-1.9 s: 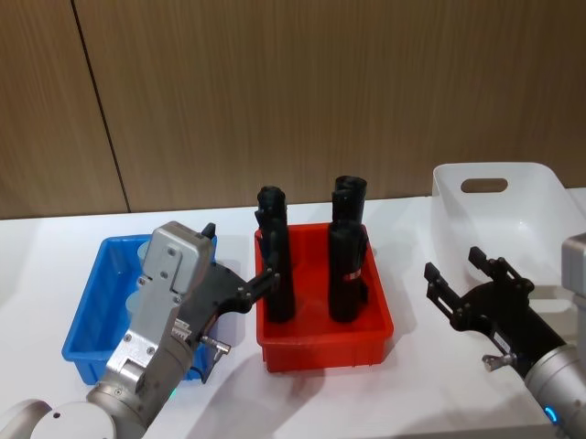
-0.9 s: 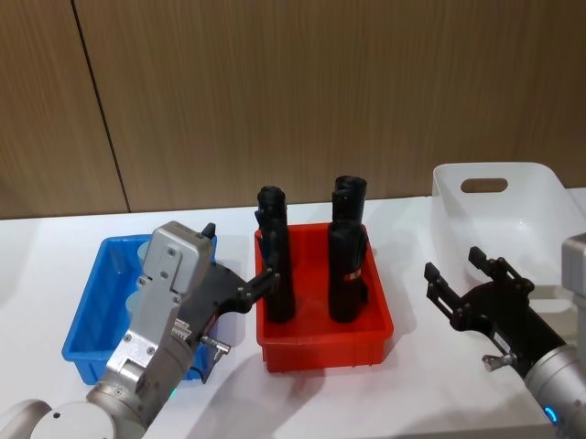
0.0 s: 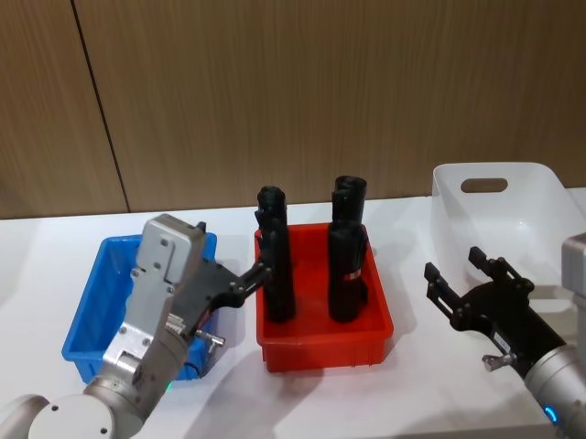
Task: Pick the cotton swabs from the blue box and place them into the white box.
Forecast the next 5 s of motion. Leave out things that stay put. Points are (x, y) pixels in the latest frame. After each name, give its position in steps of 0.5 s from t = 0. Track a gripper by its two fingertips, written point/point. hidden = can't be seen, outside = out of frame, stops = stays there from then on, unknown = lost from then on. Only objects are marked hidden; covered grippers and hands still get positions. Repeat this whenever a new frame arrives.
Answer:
cotton swab jar with blue lid: (148, 317) hidden (148, 317) (148, 317) (148, 317) (148, 317) (149, 314) (155, 294) (160, 275) (172, 255) (212, 231)
robot's left gripper: (200, 232)/(260, 256) (168, 239)/(227, 254) (141, 252)/(197, 259) (132, 266)/(186, 270) (125, 282)/(178, 283) (121, 295)/(173, 295) (125, 301)/(169, 302) (131, 302)/(165, 304) (132, 273)/(167, 276) (153, 230)/(189, 237) (195, 208)/(230, 219)

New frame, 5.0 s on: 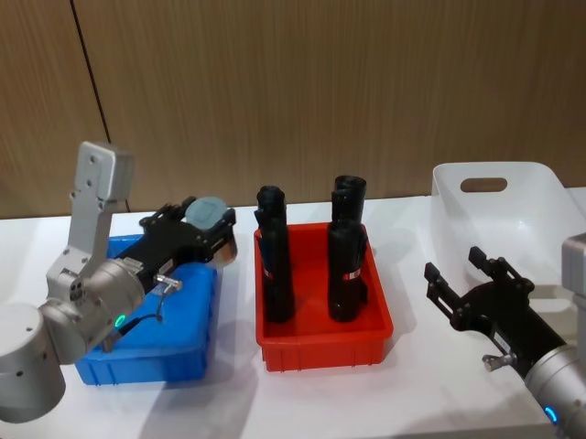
cotton swab jar with blue lid: (212, 231) (249, 230) (277, 230) (286, 231) stops
robot's left gripper: (195, 208)/(230, 219) (238, 201)/(270, 216) (265, 202)/(296, 218) (274, 202)/(304, 218) stops
robot's right gripper: (429, 266)/(470, 251) (429, 266)/(470, 251) (429, 266)/(470, 251) (429, 266)/(470, 251) (428, 266)/(468, 251) (402, 274)/(439, 253) (361, 289)/(398, 257) (332, 294)/(375, 249) (317, 287)/(358, 243) (299, 281)/(339, 239) (288, 274)/(327, 235)

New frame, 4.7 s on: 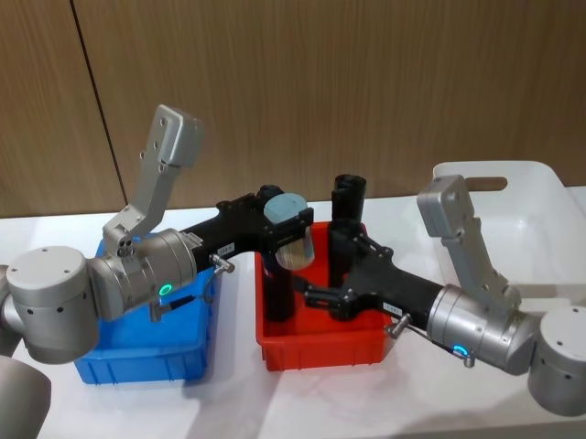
cotton swab jar with blue lid: (290, 231) (290, 231) (290, 231) (290, 231) (292, 229) (291, 230) (291, 229) (291, 236) (292, 248) (294, 248) (304, 250)
robot's right gripper: (294, 278)/(333, 238) (287, 271)/(325, 233) (287, 264)/(325, 229) (288, 260)/(326, 226) (286, 258)/(324, 224) (278, 258)/(315, 223) (278, 251)/(304, 228) (276, 250)/(301, 226) (274, 249)/(299, 225) (274, 248)/(299, 224) (286, 249)/(312, 227)

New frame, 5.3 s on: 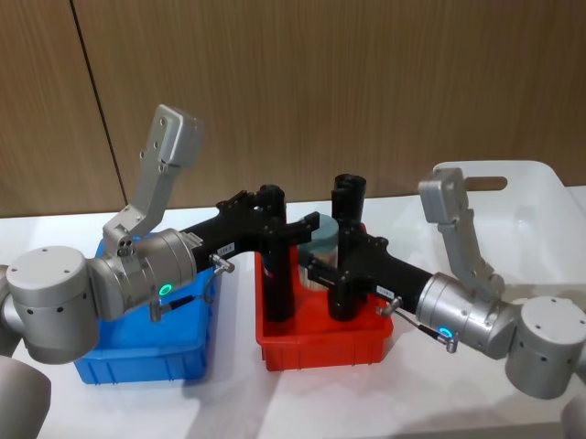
cotton swab jar with blue lid: (318, 252) (344, 256) (382, 252) (421, 226) (456, 204) (485, 192) (505, 228) (526, 257) stops
robot's left gripper: (269, 199)/(313, 223) (269, 199)/(313, 223) (269, 199)/(313, 223) (269, 199)/(313, 223) (269, 199)/(313, 223) (269, 199)/(313, 223) (269, 199)/(313, 223) (269, 199)/(313, 223) (269, 199)/(313, 223) (265, 203)/(310, 228) (245, 216)/(295, 243)
robot's right gripper: (299, 252)/(325, 230) (327, 255)/(353, 234) (365, 250)/(393, 231) (407, 228)/(436, 209) (437, 196)/(468, 178) (469, 184)/(501, 169) (482, 187)/(521, 172) (485, 191)/(530, 175) (487, 191)/(532, 175) (485, 194)/(530, 178) (472, 210)/(519, 192)

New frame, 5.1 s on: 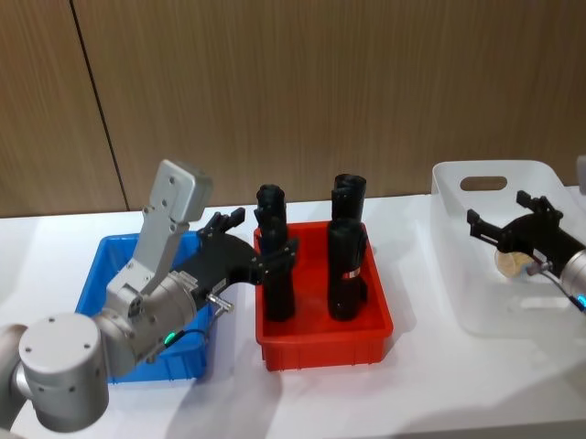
robot's left gripper: (242, 218)/(293, 246) (223, 228)/(279, 256) (211, 233)/(271, 261) stops
robot's right gripper: (469, 213)/(517, 194) (456, 228)/(505, 208) (442, 244)/(494, 224) (428, 260)/(484, 239) (421, 270)/(480, 249) (421, 270)/(480, 249) (421, 271)/(480, 250) (419, 273)/(472, 251) (407, 261)/(452, 239) (389, 253)/(428, 231) (369, 256)/(404, 231)

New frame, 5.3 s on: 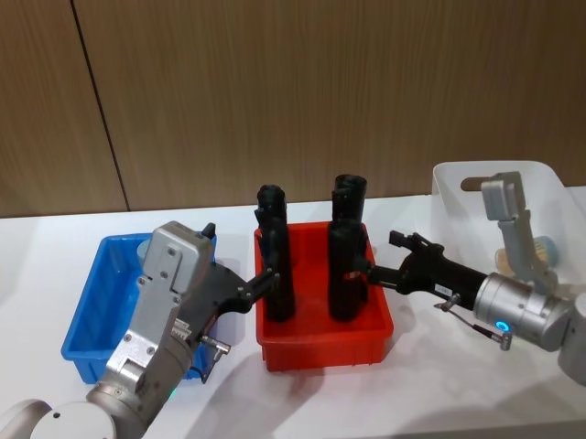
black garbage bag roll: (345, 271) (345, 271) (345, 271) (345, 271) (345, 269) (346, 269) (348, 269) (352, 246) (358, 217) (389, 167) (416, 141)
robot's right gripper: (357, 259)/(391, 234) (344, 259)/(376, 234) (343, 252)/(375, 228) (342, 251)/(374, 227) (339, 252)/(370, 228) (333, 253)/(365, 229) (334, 248)/(354, 232) (340, 239)/(353, 228) (351, 196)/(363, 187) (379, 144)/(393, 135) (430, 111)/(446, 101)

